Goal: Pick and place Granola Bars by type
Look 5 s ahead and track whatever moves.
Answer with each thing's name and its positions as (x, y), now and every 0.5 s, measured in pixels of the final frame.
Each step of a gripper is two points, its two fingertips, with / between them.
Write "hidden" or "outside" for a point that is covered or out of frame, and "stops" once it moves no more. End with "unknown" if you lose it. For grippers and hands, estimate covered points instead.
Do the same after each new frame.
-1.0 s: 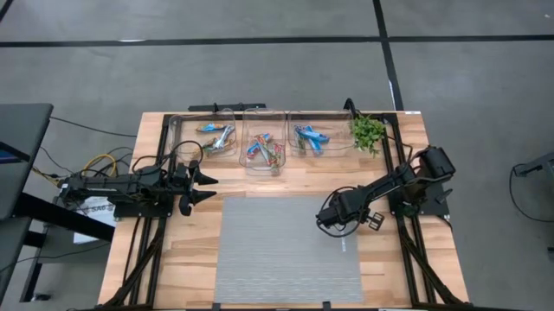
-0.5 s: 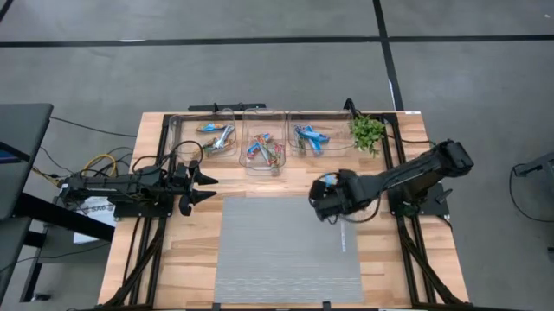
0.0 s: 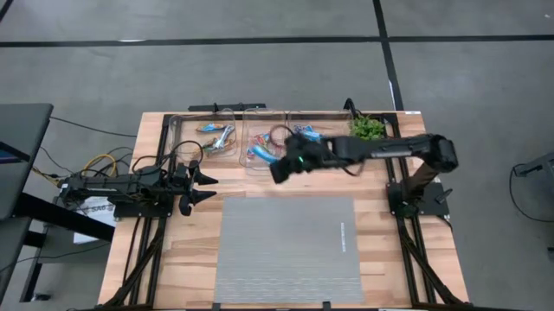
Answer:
blue granola bar: (265, 155) (260, 143) (263, 147) (266, 154) (263, 161) stops
robot's right gripper: (277, 166)/(279, 165) (268, 152)/(270, 151) (274, 152)/(275, 151) (272, 156)/(276, 153) (271, 163)/(276, 153) (299, 182)/(302, 171) (328, 198)/(328, 186) (336, 200)/(334, 187) (339, 201)/(338, 188) stops

